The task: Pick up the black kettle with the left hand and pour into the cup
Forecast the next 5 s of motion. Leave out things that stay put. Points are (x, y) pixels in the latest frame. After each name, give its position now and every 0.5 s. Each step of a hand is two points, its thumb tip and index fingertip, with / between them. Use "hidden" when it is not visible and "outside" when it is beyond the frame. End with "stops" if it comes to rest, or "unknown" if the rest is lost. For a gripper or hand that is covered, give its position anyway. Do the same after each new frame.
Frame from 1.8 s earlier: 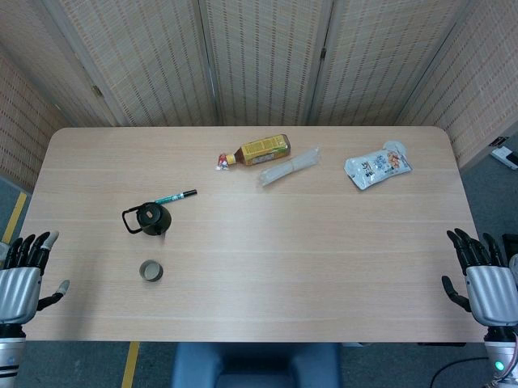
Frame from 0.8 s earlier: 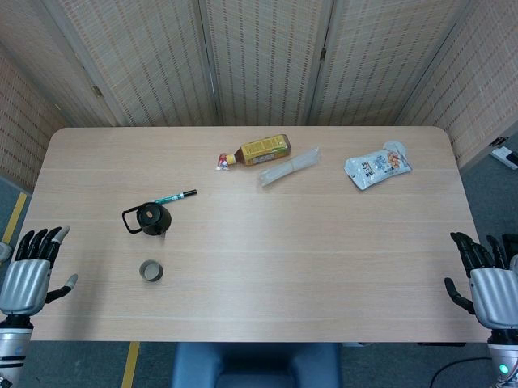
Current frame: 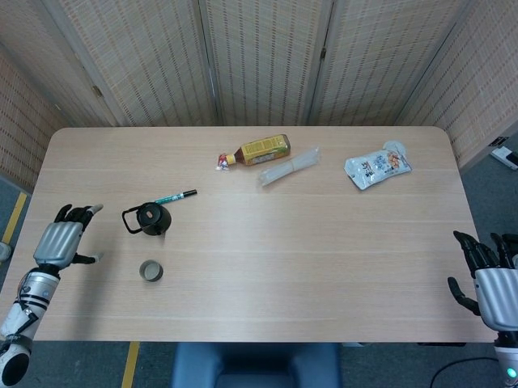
left robot hand: (101, 255)/(102, 206) (107, 248)/(106, 200) (125, 239)/(121, 205) (133, 243)/(129, 212) (133, 241)/(132, 208) (141, 246)/(142, 216) (146, 253)/(147, 228) (146, 256)/(144, 233) (149, 260)/(148, 234) (148, 263)/(146, 238) (148, 264)/(144, 244)
right robot hand: (450, 278)/(454, 232) (451, 279)/(455, 233) (454, 280)/(459, 234) (456, 281)/(462, 235) (457, 281)/(463, 235) stops

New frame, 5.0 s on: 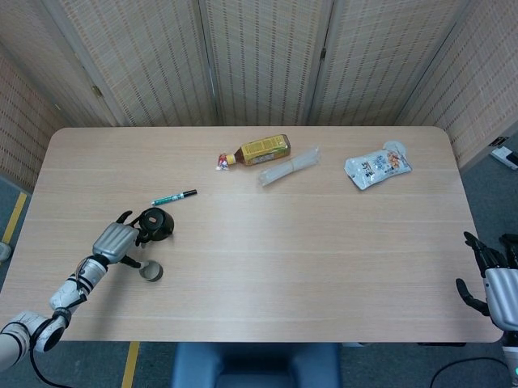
black kettle: (155, 225) (154, 226) (153, 228) (152, 232) (156, 234) (156, 234) (155, 236) (152, 236) (149, 234) (151, 234) (142, 238)
left robot hand: (148, 264)/(144, 244) (153, 264)/(144, 247) (157, 265)/(143, 250) (161, 265)/(143, 253) (172, 257)/(151, 245) (172, 245)/(153, 238) (165, 230)/(149, 236) (160, 230)/(147, 236) (159, 230)/(146, 235) (163, 229)/(147, 234) (152, 235)/(137, 239)
right robot hand: (458, 280)/(465, 233) (459, 280)/(466, 233) (459, 280)/(467, 233) (461, 280)/(469, 234) (463, 280)/(471, 234) (462, 279)/(470, 232) (460, 279)/(467, 233) (459, 279)/(466, 233) (460, 279)/(467, 232) (460, 278)/(468, 232) (463, 270)/(471, 223)

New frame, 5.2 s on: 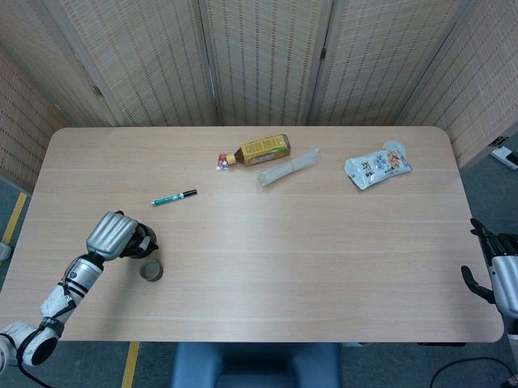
black kettle: (138, 240) (120, 247) (116, 252) (114, 254) (115, 257) (116, 256) (116, 254) (117, 255) (123, 258) (133, 250) (154, 238)
left robot hand: (148, 238)/(133, 241) (130, 243)/(115, 247) (129, 251)/(112, 254) (129, 255)/(112, 258) (132, 260)/(113, 263) (134, 260)/(114, 263) (134, 259)/(115, 262) (135, 259)/(115, 261) (138, 260)/(118, 262) (138, 244)/(121, 249) (155, 226)/(142, 233)

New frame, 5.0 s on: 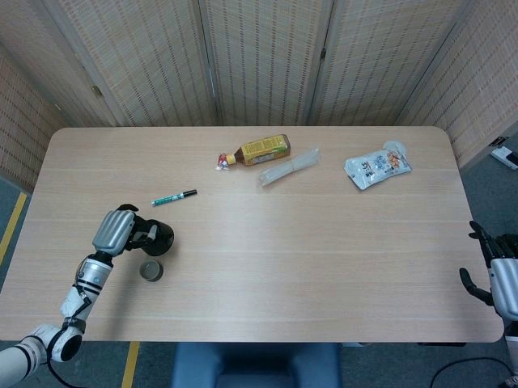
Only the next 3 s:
black kettle: (154, 238) (164, 237) (166, 235) (161, 234) stops
left robot hand: (155, 226)/(142, 233) (177, 232)/(155, 227) (181, 230)/(160, 225) (185, 231)/(164, 223) (181, 230)/(163, 221) (152, 229)/(142, 210) (102, 246)/(94, 223)
right robot hand: (462, 269)/(471, 221) (462, 269)/(470, 222) (464, 269)/(473, 222) (465, 270)/(474, 222) (466, 270)/(474, 223) (461, 269)/(463, 227) (448, 268)/(444, 237)

